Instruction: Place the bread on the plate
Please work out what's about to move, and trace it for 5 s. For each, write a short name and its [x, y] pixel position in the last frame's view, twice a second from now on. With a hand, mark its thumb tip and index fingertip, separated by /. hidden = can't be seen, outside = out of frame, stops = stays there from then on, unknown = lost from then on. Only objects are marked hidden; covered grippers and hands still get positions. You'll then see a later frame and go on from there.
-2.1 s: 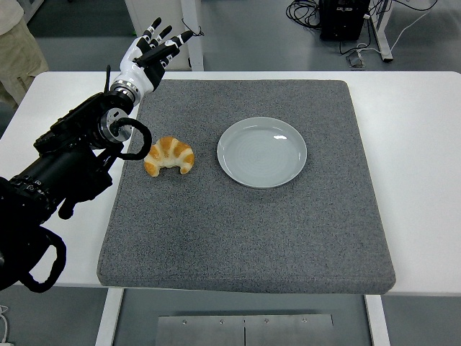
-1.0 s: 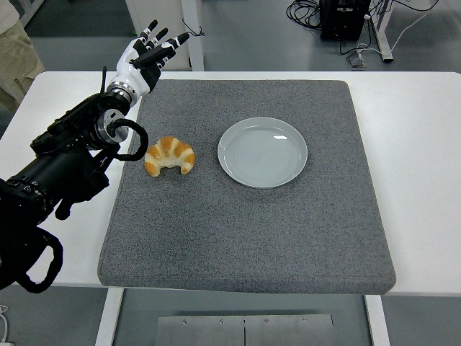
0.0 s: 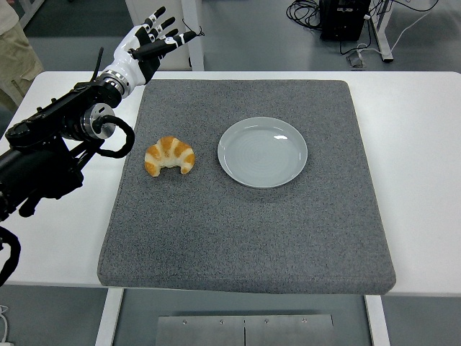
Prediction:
croissant bread: [169, 156] [169, 156] [169, 156] [169, 156] [169, 156] [169, 156] [169, 155] [169, 153] [169, 150] [169, 141] [168, 110]
white and black robot hand: [195, 34]/[164, 8] [194, 58]/[169, 5] [182, 99]/[173, 32] [158, 154]/[174, 86] [163, 172]/[182, 108] [169, 171]/[186, 110] [174, 175]/[189, 114] [174, 171]/[186, 110] [175, 164]/[184, 117] [176, 151]/[184, 127] [175, 120]/[185, 96]

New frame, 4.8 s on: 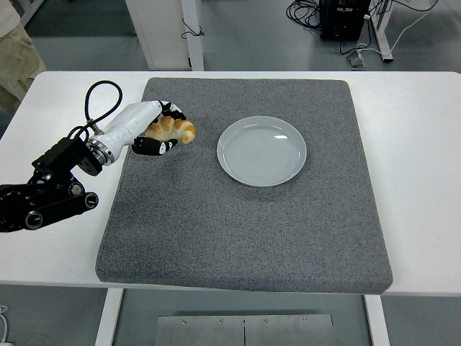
croissant bread: [170, 131] [165, 75] [175, 38] [216, 26] [272, 39] [299, 67] [287, 100] [266, 121] [253, 127] [254, 129] [254, 136]
white and black robot hand: [177, 141]/[186, 118] [172, 86]/[183, 61] [183, 50]/[194, 24] [223, 39]/[238, 12] [278, 53]/[296, 26] [304, 80]/[324, 57] [290, 111]/[308, 91] [269, 132]/[284, 114] [256, 137]/[270, 119] [256, 139]/[271, 121] [257, 145]/[272, 128]

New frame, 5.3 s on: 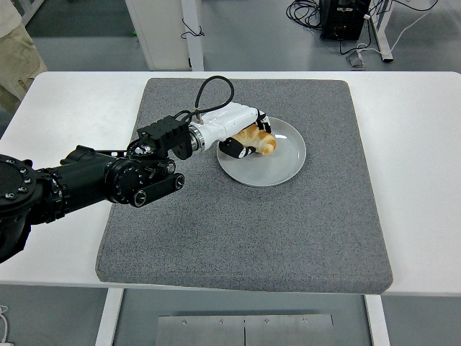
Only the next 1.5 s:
white and black robot hand: [255, 149]/[270, 132] [263, 142]/[289, 81] [280, 103]/[282, 36] [247, 56]/[221, 7]

